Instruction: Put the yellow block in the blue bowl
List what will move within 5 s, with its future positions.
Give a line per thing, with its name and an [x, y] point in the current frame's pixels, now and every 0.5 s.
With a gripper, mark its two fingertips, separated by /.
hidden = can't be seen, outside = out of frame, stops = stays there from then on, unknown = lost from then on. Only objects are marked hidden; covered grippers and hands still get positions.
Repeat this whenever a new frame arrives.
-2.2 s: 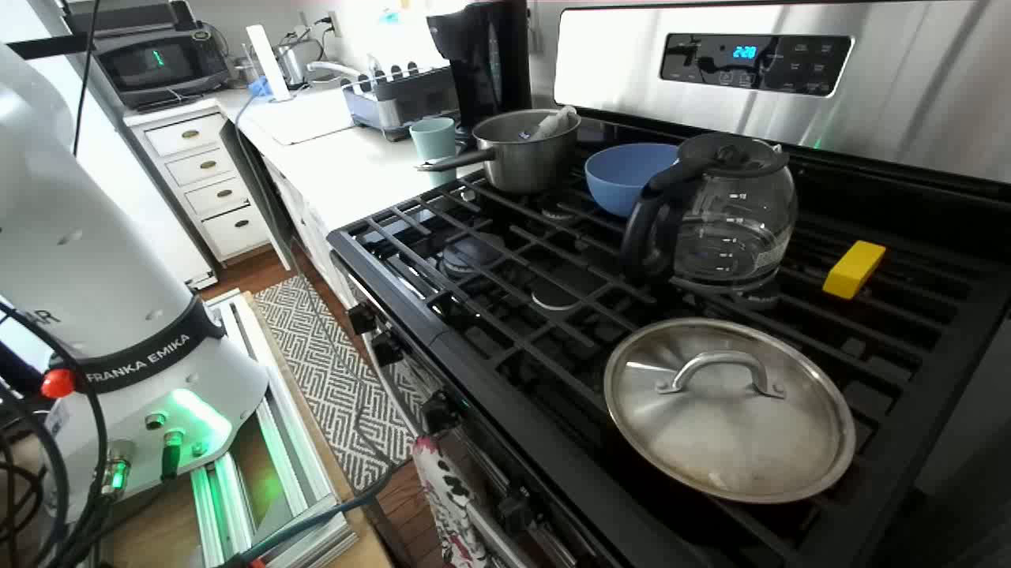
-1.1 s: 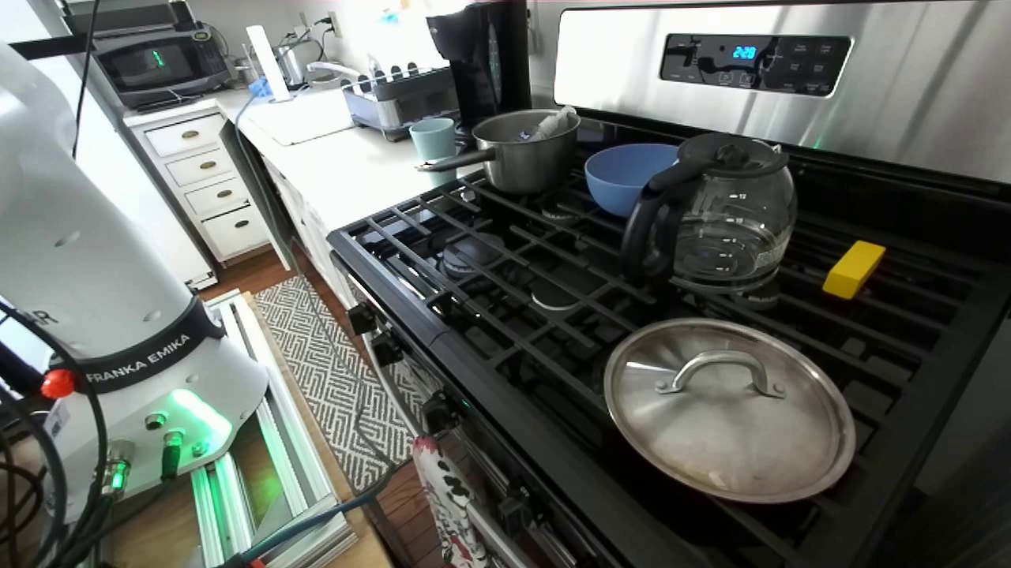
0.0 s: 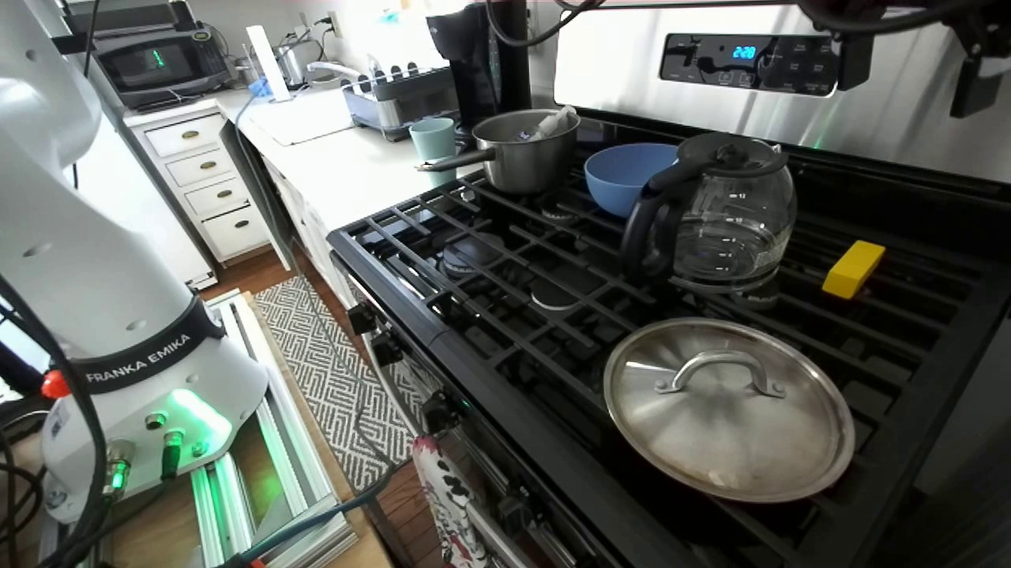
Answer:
yellow block: [855, 270] [855, 270] [855, 270] [855, 270] [855, 270] [855, 270] [855, 270] [855, 270] [869, 273] [964, 183] [919, 94]
gripper: [969, 110]/[857, 88] [911, 158]/[816, 127] [970, 255]/[856, 211] [947, 308]/[834, 264] [936, 300]/[824, 259] [927, 291]/[821, 253] [923, 313]/[825, 270] [907, 305]/[825, 270] [877, 298]/[844, 284] [975, 217]/[935, 211] [967, 92]/[922, 96]

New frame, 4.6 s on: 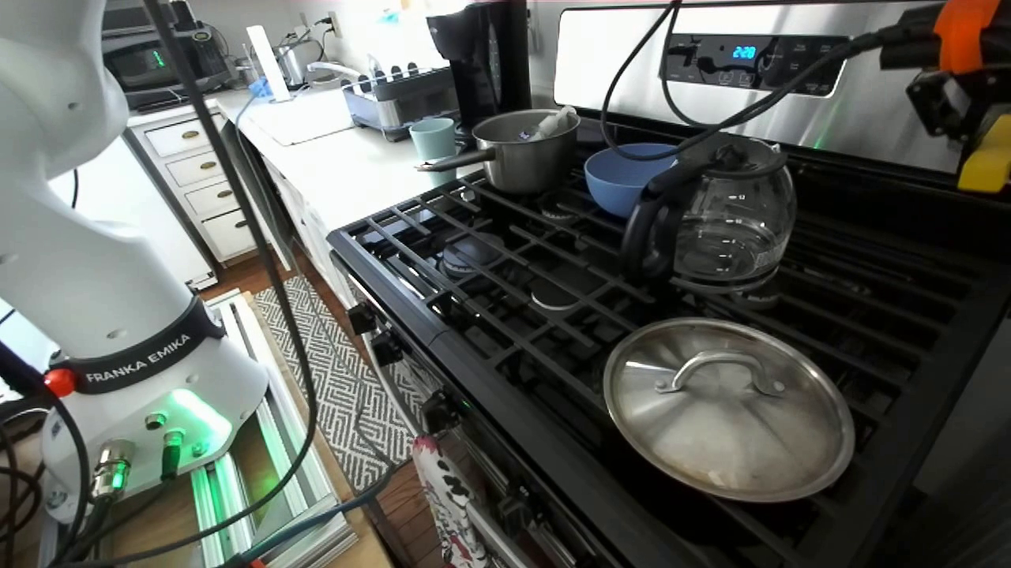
yellow block: [990, 159] [902, 78] [804, 87] [705, 103] [607, 118] [637, 150] [640, 179] stops
gripper: outside/[968, 175] [923, 93]/[882, 96] [731, 119]/[701, 122] [594, 141]/[572, 145] [617, 129]/[596, 136] [653, 139]/[632, 146] [691, 130]/[637, 145] [698, 144]/[631, 158] [737, 165]/[661, 169] [780, 188]/[694, 182] [781, 190]/[695, 182]

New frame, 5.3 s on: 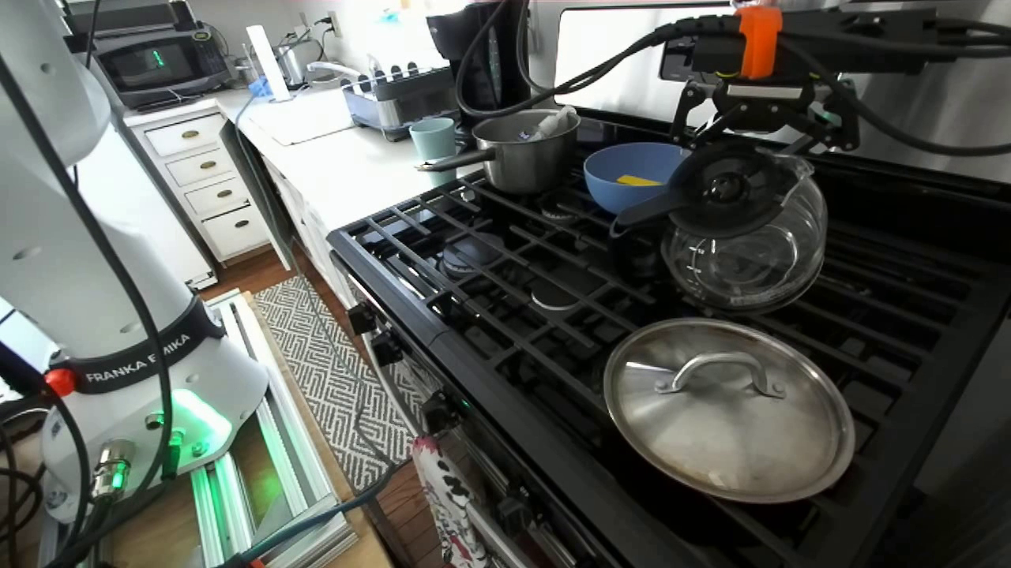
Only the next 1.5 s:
gripper: [781, 190]/[695, 182] [782, 187]/[696, 180] [739, 118]/[664, 121] [741, 124]/[665, 126]

